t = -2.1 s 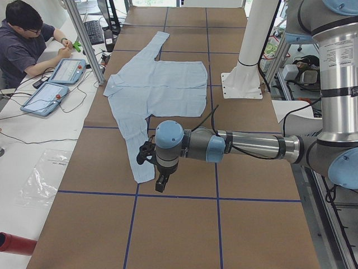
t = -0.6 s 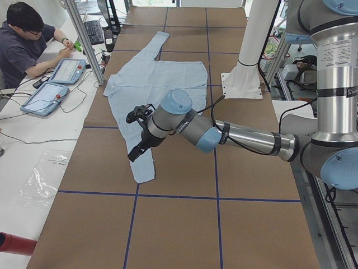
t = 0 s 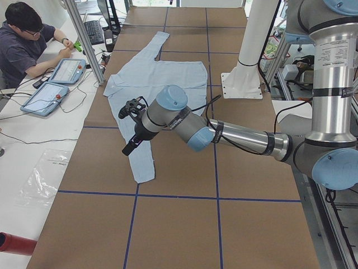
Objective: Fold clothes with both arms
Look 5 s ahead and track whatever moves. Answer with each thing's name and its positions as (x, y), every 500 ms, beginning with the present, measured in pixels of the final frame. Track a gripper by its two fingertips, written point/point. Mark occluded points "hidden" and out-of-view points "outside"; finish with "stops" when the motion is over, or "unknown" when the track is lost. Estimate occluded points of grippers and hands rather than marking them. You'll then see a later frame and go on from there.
robot's right gripper: (171, 6)/(169, 2) (168, 19)/(168, 15) (165, 29)/(166, 26) (162, 33)/(163, 30) (161, 35)/(163, 32) (162, 35)/(163, 32) (163, 34)/(163, 34) (159, 32)/(159, 32) (149, 35)/(149, 35) (146, 54)/(146, 54) (148, 72)/(148, 72)

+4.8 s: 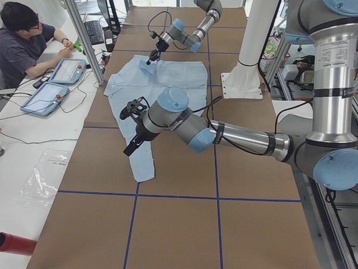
robot's left gripper: (126, 153)/(139, 139) (126, 154)/(139, 140) (126, 155)/(139, 140) (126, 156)/(139, 142) (127, 155)/(141, 141) (137, 159)/(147, 143) (142, 170)/(147, 155) (144, 177)/(146, 166) (148, 175)/(150, 165) (152, 175)/(154, 166) (152, 178)/(154, 168)
robot's right gripper: (147, 65)/(147, 65) (149, 79)/(149, 79) (151, 85)/(151, 85) (151, 86)/(151, 79) (146, 65)/(148, 58) (152, 34)/(151, 27) (158, 13)/(155, 8) (160, 10)/(158, 5) stops

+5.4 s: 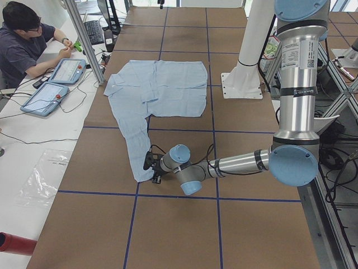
light blue shirt: (152, 100) (152, 100) (152, 100) (152, 99) (152, 99) (153, 96) (155, 93) (156, 91) stops
robot's left gripper: (152, 179)/(154, 170) (152, 180)/(154, 170) (152, 179)/(154, 171) (153, 175)/(153, 173) (152, 165)/(152, 165) (144, 129)/(144, 129) (143, 87)/(143, 86) (149, 63)/(150, 62) (158, 64)/(158, 63) (164, 66)/(165, 62) (166, 73)/(169, 63)

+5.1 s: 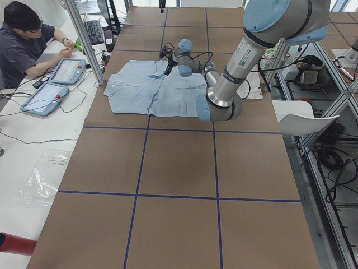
robot's left gripper: (165, 74)/(169, 64) (156, 79)/(162, 70) (147, 87)/(156, 79) (144, 90)/(154, 82) (144, 90)/(153, 82) (144, 90)/(153, 82) (144, 90)/(153, 82) (144, 91)/(153, 82) (144, 91)/(154, 82) (147, 92)/(155, 83) (163, 98)/(170, 87)
robot's right gripper: (162, 14)/(160, 9) (158, 31)/(158, 26) (151, 54)/(150, 47) (148, 66)/(148, 57) (149, 74)/(149, 64) (153, 77)/(153, 67) (155, 77)/(155, 66) (153, 71)/(151, 60) (144, 59)/(141, 48) (154, 51)/(152, 42) (172, 46)/(172, 39)

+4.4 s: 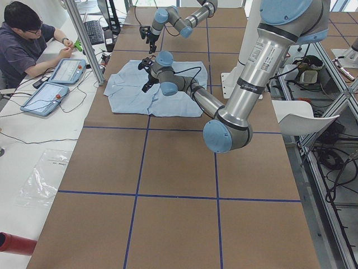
robot's left gripper: (145, 92)/(154, 83) (158, 97)/(165, 86) (182, 103)/(185, 91) (197, 112)/(198, 101) (199, 115)/(199, 110) (199, 117)/(199, 111) (199, 117)/(199, 112) (199, 117)/(199, 113) (199, 114)/(199, 114) (199, 110)/(199, 110) (197, 105)/(197, 105)
robot's right gripper: (151, 54)/(148, 44) (168, 46)/(168, 39) (182, 49)/(183, 44) (187, 51)/(188, 46) (188, 51)/(188, 47) (188, 52)/(188, 47) (188, 52)/(188, 47) (188, 52)/(188, 47) (188, 52)/(189, 47) (190, 51)/(191, 46) (194, 52)/(195, 49)

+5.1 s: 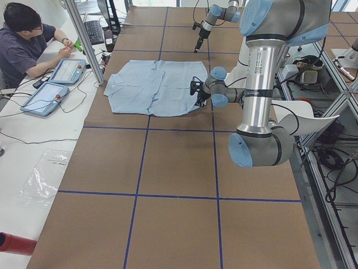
light blue shirt: (157, 89) (157, 88) (157, 88) (157, 88) (157, 86) (157, 85) (162, 80) (164, 82) (167, 83) stops
robot's left gripper: (196, 105)/(196, 105) (194, 103)/(194, 103) (194, 102)/(194, 102) (194, 101)/(194, 101) (194, 101)/(194, 101) (195, 101)/(195, 100) (206, 87)/(206, 87) (218, 67)/(218, 67) (191, 67)/(191, 67) (167, 72)/(167, 72) (152, 87)/(152, 87)
robot's right gripper: (195, 53)/(196, 50) (197, 61)/(198, 57) (199, 63)/(200, 60) (200, 64)/(200, 62) (200, 64)/(200, 63) (199, 62)/(199, 62) (208, 41)/(208, 41) (212, 27)/(212, 27) (200, 29)/(200, 29) (181, 36)/(181, 36) (166, 49)/(166, 49)

